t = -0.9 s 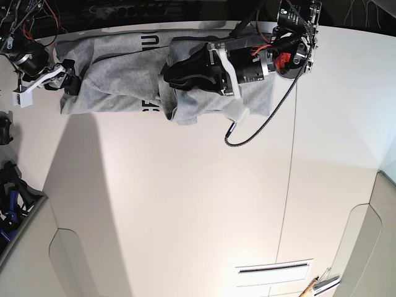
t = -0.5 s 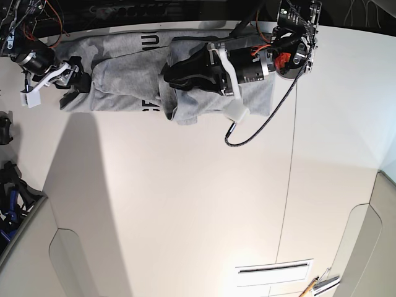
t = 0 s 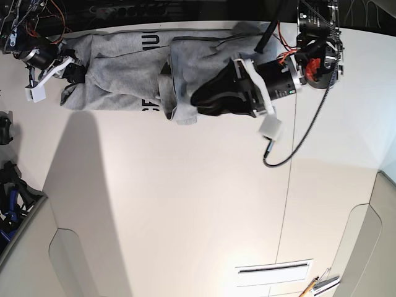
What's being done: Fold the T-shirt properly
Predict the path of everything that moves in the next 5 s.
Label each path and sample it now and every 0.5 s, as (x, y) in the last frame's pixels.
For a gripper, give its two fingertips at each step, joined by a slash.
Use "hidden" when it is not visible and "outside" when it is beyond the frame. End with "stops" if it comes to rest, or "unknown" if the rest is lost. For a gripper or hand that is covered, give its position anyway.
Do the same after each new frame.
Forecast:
grey T-shirt with black lettering: (168, 73) (189, 74) (210, 74) (230, 74) (235, 73) (238, 72) (237, 72) (237, 72) (239, 77) (229, 92) (154, 136)
robot's left gripper: (198, 107)/(190, 96) (280, 98)/(280, 98) (281, 87)/(281, 87) (281, 88)/(281, 88) (281, 88)/(281, 88) (280, 88)/(280, 88) (317, 113)/(317, 113) (337, 115)/(337, 115) (336, 113)/(336, 113) (333, 112)/(332, 112) (333, 112)/(332, 112)
robot's right gripper: (79, 80)/(78, 79) (79, 104)/(78, 104) (177, 90)/(175, 91) (246, 86)/(245, 88) (264, 86)/(263, 88) (288, 94)/(278, 107) (269, 109)/(266, 113) (255, 80)/(255, 80) (238, 80)/(238, 80) (221, 99)/(221, 99) (130, 138)/(130, 138)

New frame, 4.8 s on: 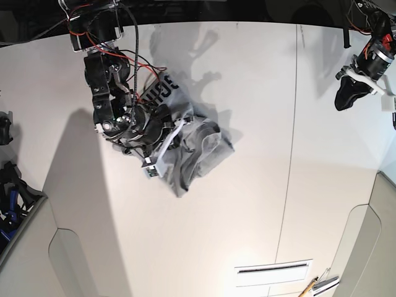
grey T-shirt with black lettering: (174, 135) (123, 138) (87, 132) (78, 119) stops
robot's left gripper: (333, 112)/(332, 112) (333, 113)/(332, 113) (333, 113)/(333, 113) (333, 114)/(333, 113) (333, 114)/(333, 114) (335, 107)/(335, 107) (359, 42)/(358, 42) outside outside outside (243, 2)/(243, 2)
robot's right gripper: (162, 131)/(161, 131) (88, 138)/(88, 138) (78, 127)/(78, 127) (68, 126)/(68, 126) (53, 187)/(53, 187) (55, 137)/(54, 137) (62, 55)/(62, 55) outside outside outside (141, 3)/(141, 3)

